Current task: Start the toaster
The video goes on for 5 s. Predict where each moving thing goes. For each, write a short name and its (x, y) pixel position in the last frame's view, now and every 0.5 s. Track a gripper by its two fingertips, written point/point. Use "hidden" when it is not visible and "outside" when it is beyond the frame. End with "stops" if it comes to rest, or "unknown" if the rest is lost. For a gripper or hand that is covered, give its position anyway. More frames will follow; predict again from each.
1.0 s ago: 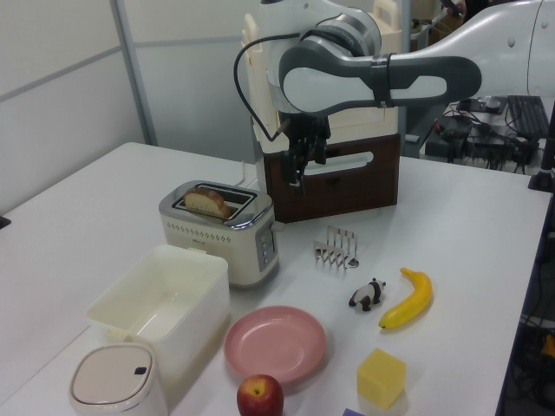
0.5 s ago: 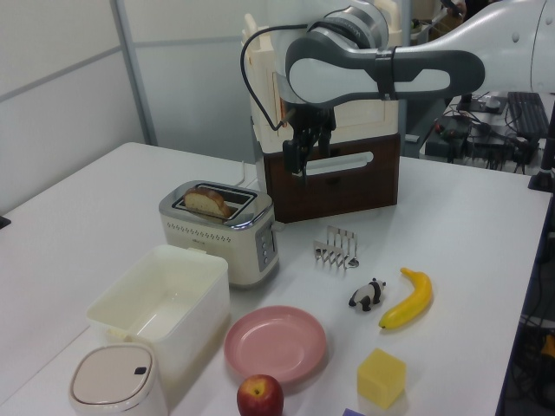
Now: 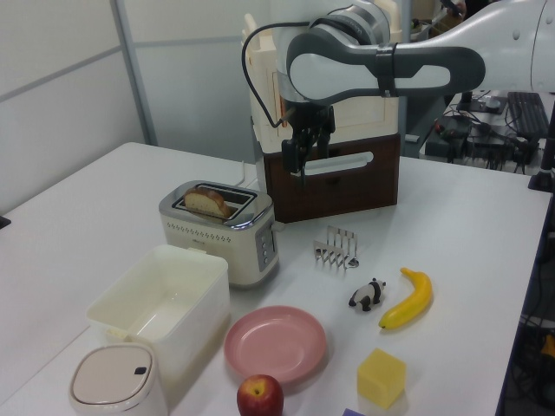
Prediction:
toaster lever: (278, 226) (278, 226) (278, 226) (278, 226) (278, 226) (278, 226) (279, 228) (279, 232) (280, 240) (281, 249) (280, 243)
slice of bread: (207, 205) (207, 205) (207, 205) (207, 205) (207, 205) (207, 205) (207, 206) (208, 208) (210, 213) stops
gripper: (323, 157)/(301, 182) (307, 174)/(304, 177) (280, 182)/(280, 183) (279, 194)/(279, 194) (274, 217)/(274, 217) (280, 221)/(280, 221) (279, 224)/(279, 224) (281, 228)/(281, 229) (283, 237)/(283, 238) (284, 244)/(284, 245) (284, 244)/(284, 244)

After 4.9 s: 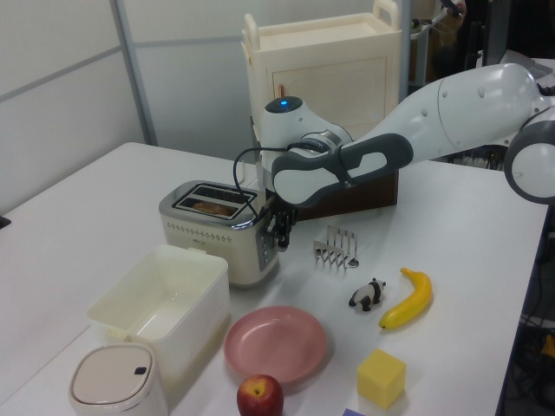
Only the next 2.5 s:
toaster lever: (281, 249) (279, 230) stops
slice of bread: (212, 219) (208, 208) stops
gripper: (284, 244)/(284, 245) (294, 222)/(294, 222) (321, 180)/(321, 181) (334, 159)/(320, 170) (347, 148)/(321, 167) (346, 150)/(320, 169)

